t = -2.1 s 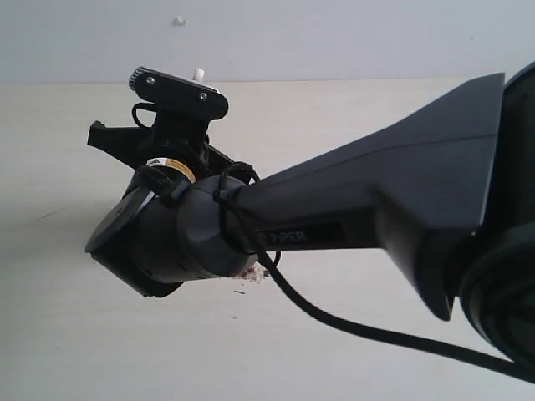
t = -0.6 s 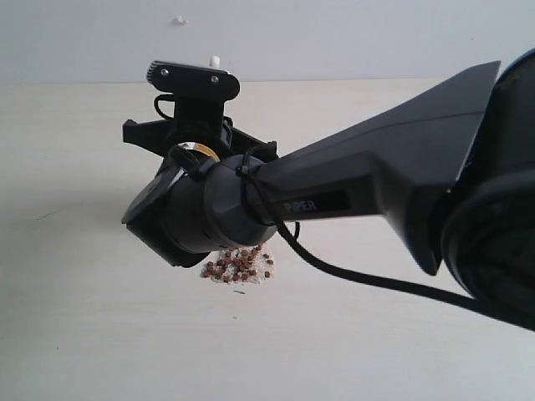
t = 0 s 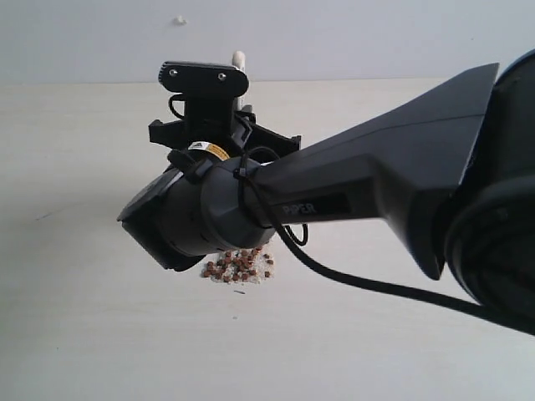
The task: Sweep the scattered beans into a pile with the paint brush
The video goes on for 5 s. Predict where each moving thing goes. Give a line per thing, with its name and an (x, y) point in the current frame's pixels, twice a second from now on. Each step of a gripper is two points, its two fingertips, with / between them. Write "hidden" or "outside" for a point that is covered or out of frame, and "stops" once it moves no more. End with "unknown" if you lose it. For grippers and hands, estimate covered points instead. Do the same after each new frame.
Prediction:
wooden paint brush: (234, 150) (155, 129) (165, 234) (176, 256) (202, 239) (230, 213) (228, 184) (207, 165) (205, 212) (192, 179) (176, 144)
brown beans and white grains: (248, 240) (248, 240) (248, 240) (249, 239) (250, 238) (258, 230) (263, 226) stops
robot's right gripper: (237, 107)/(246, 109) (99, 64)/(109, 58) (100, 193)/(106, 186) (114, 226)/(119, 219) (148, 212)/(153, 206) (187, 179)/(192, 174) (192, 145)/(197, 141) (163, 114)/(169, 110) (171, 174)/(176, 171) (168, 136)/(175, 134) (107, 92)/(117, 87)

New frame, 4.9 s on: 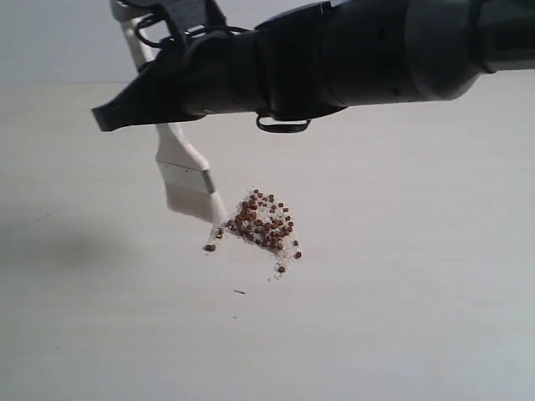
wooden paint brush: (176, 144) hidden (180, 184) (191, 199) (221, 193) (238, 184) (235, 144) (299, 194) (298, 185) (290, 223) (279, 216)
robot's right gripper: (132, 91)/(142, 87) (154, 75)/(166, 71) (150, 98)/(163, 98) (185, 140)/(194, 140) (206, 140)/(215, 139) (232, 124)/(241, 123) (183, 74)/(193, 68) (230, 176)/(234, 165) (256, 150)/(257, 140) (251, 199)/(252, 194) (240, 178)/(241, 173)

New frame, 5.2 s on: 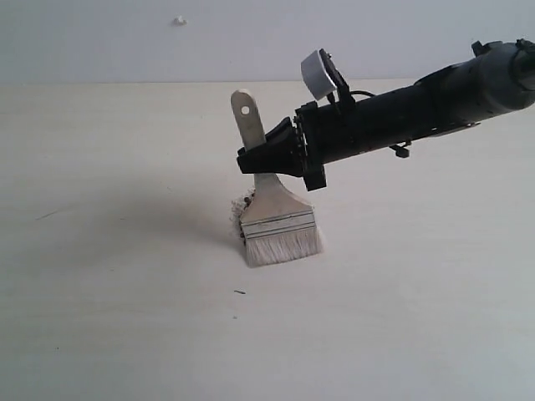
wooden paint brush: (274, 200) (273, 109) (355, 92) (389, 132) (385, 181) (317, 201) (294, 182) (302, 150) (369, 119) (420, 124) (416, 130)
robot's right gripper: (237, 164)/(238, 160) (234, 56)/(235, 50) (310, 14)/(320, 12) (397, 66)/(408, 65) (372, 134)/(384, 132) (316, 147)/(325, 145) (279, 137)/(288, 136) (281, 94)/(291, 93) (325, 69)/(335, 61) (379, 47)/(387, 37) (384, 82)/(390, 82)

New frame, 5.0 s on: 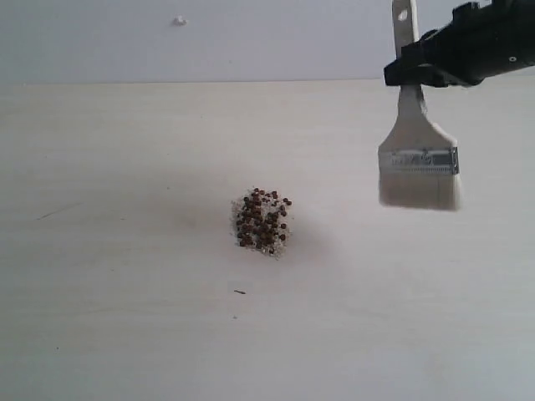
wooden paint brush: (416, 130) (364, 260) (353, 272) stops
robot's right gripper: (384, 82)/(390, 82) (324, 198)/(329, 202) (318, 221)/(322, 224) (316, 204)/(332, 215) (377, 121)/(403, 129) outside outside outside outside outside outside

